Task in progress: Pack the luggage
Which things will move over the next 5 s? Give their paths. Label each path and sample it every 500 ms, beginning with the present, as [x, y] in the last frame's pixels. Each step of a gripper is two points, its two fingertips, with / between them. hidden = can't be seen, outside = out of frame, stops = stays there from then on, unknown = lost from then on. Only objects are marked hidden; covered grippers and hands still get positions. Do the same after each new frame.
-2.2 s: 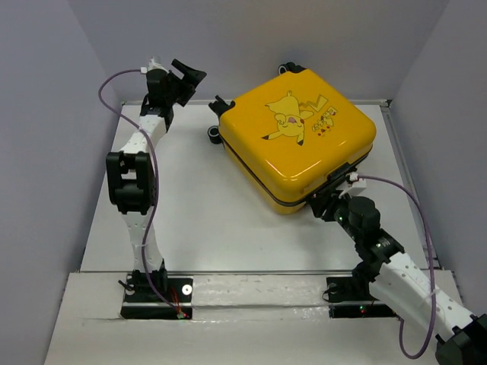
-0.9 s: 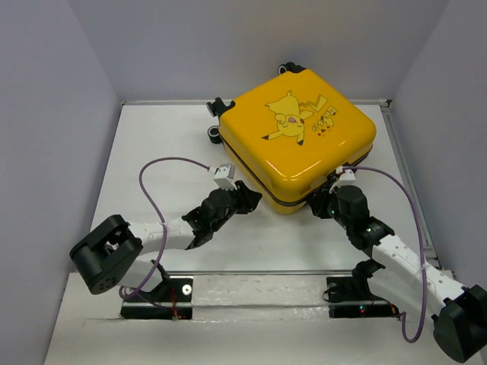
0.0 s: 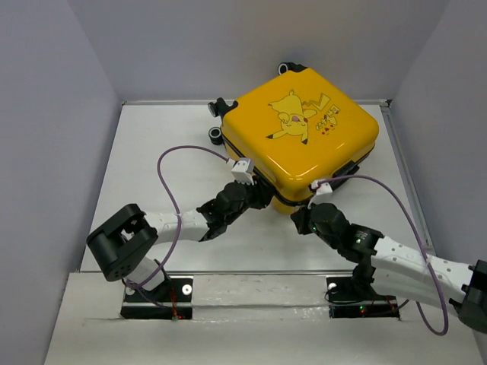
yellow Pikachu suitcase: [298, 137] [297, 137] [295, 138] [295, 138] [294, 138] [293, 139] [278, 141] [263, 141] [257, 142] stops
robot's left gripper: [270, 188]/[275, 189] [262, 185]/[268, 186] [210, 105]/[227, 93] [212, 111]/[227, 98] [221, 103]/[231, 90] [222, 101]/[227, 92] [189, 135]/[193, 126] [183, 137]/[189, 128] [170, 145]/[175, 134] [171, 145]/[177, 128] [167, 147]/[168, 145]
robot's right gripper: [289, 217]/[289, 217] [274, 211]/[274, 211] [268, 213]/[268, 213] [268, 213]/[268, 213] [268, 213]/[268, 213] [269, 210]/[269, 210] [286, 214]/[286, 214] [298, 208]/[298, 208] [276, 215]/[276, 215] [277, 206]/[277, 206] [275, 206]/[275, 206]

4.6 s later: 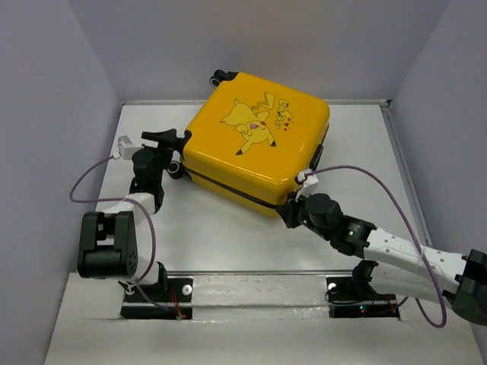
yellow Pikachu suitcase: [256, 142] [255, 142] [258, 141] [271, 137] [277, 135] [277, 135] [277, 135] [277, 135] [281, 135] stops
robot's left gripper: [168, 148]/[173, 131] [167, 148]/[169, 145] [179, 156]/[180, 156] [210, 176]/[210, 176] [216, 180]/[216, 179] [210, 178]/[211, 178] [212, 172]/[213, 171] [216, 174]/[217, 173] [216, 171]/[217, 170] [198, 158]/[213, 151] [195, 138]/[211, 125]
robot's right gripper: [276, 206]/[276, 206] [276, 208]/[276, 207] [276, 206]/[291, 202] [285, 213]/[297, 210] [309, 199]/[322, 200] [310, 197]/[321, 198] [313, 195]/[315, 195] [295, 199]/[295, 199] [253, 193]/[253, 193] stops

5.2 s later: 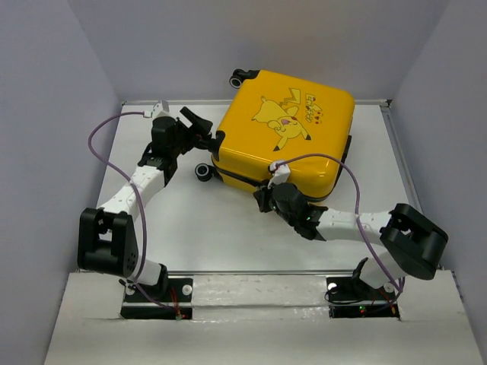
yellow Pikachu suitcase: [282, 135] [282, 135] [277, 134] [269, 131] [293, 143] [310, 148] [314, 153] [311, 154] [314, 165] stops
robot's left gripper: [196, 137]/[211, 123] [199, 132]/[206, 123] [203, 122]/[204, 120] [187, 118]/[189, 115] [233, 147]/[235, 146] [235, 148]/[237, 146] [246, 159]/[249, 158] [238, 155]/[241, 153] [211, 116]/[230, 110] [224, 110]/[242, 122] [239, 116]/[245, 121]
robot's right gripper: [252, 194]/[252, 194] [253, 193]/[253, 193] [250, 190]/[250, 190] [225, 185]/[225, 185] [281, 208]/[281, 208] [273, 209]/[273, 209] [265, 224]/[265, 224] [247, 215]/[247, 215] [269, 241]/[269, 241] [286, 244]/[286, 244] [287, 243]/[287, 243]

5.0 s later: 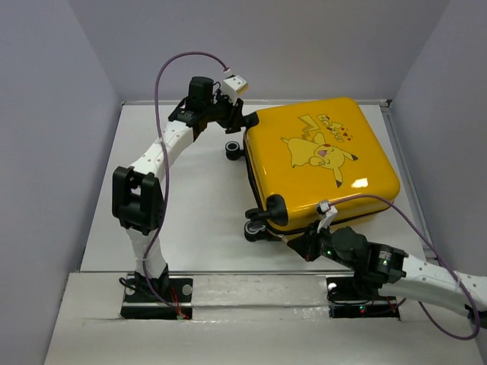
yellow Pikachu suitcase: [317, 166] [318, 167] [318, 167] [318, 167] [318, 167] [298, 159] [264, 147] [259, 148] stops
robot's left gripper: [239, 116]/[245, 121] [232, 107]/[244, 117] [227, 111]/[242, 121] [231, 123]/[244, 132] [234, 124]/[248, 131] [215, 141]/[232, 141] [189, 169]/[206, 162] [179, 147]/[202, 138] [268, 203]/[285, 213] [285, 211]/[302, 224] [293, 210]/[310, 222]
robot's right gripper: [287, 243]/[287, 243] [288, 243]/[288, 243] [289, 243]/[289, 243] [294, 238]/[312, 237] [332, 220]/[339, 224] [335, 208]/[343, 211] [319, 175]/[326, 176] [314, 177]/[318, 178] [309, 197]/[309, 197] [305, 205]/[313, 204] [305, 206]/[311, 205]

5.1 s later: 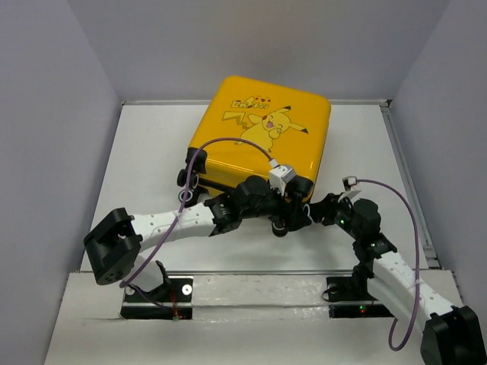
yellow Pikachu suitcase: [259, 148] [259, 148] [260, 149] [262, 148] [265, 137] [267, 129] stops
robot's left gripper: [294, 209]/[311, 221] [297, 207]/[310, 214] [300, 205]/[312, 211] [304, 201]/[317, 206] [307, 178]/[320, 179] [305, 154]/[325, 160] [184, 167]/[211, 164] [189, 178]/[213, 178] [196, 162]/[220, 162] [197, 160]/[220, 160] [206, 161]/[220, 160]
robot's right gripper: [303, 206]/[310, 205] [303, 205]/[305, 204] [302, 208]/[302, 208] [296, 212]/[296, 212] [265, 238]/[265, 238] [281, 219]/[281, 219] [287, 219]/[295, 218] [288, 224]/[296, 222] [287, 226]/[295, 225] [287, 227]/[296, 226] [291, 222]/[302, 221]

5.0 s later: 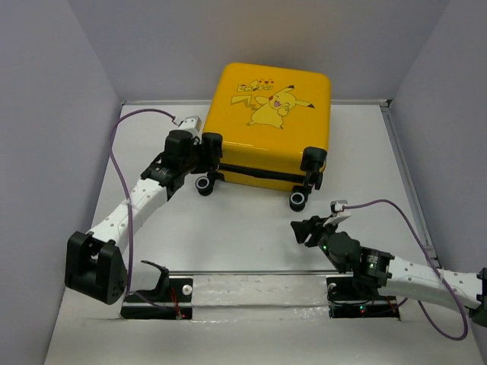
yellow Pikachu suitcase: [267, 129] [265, 140] [263, 142] [263, 142] [263, 142] [262, 142] [262, 141] [263, 140] [265, 141] stops
robot's left gripper: [206, 161]/[220, 160] [209, 176]/[221, 174] [210, 180]/[220, 176] [209, 180]/[220, 176] [209, 179]/[220, 175] [209, 179]/[220, 175] [211, 179]/[221, 176] [218, 182]/[228, 178] [224, 183]/[234, 180] stops
robot's right gripper: [292, 222]/[302, 221] [310, 200]/[319, 201] [304, 191]/[311, 189] [310, 196]/[318, 196] [308, 194]/[316, 193] [311, 188]/[318, 188] [310, 189]/[311, 189] [274, 193]/[274, 193] [220, 208]/[220, 208] [264, 204]/[264, 204] [271, 195]/[285, 192]

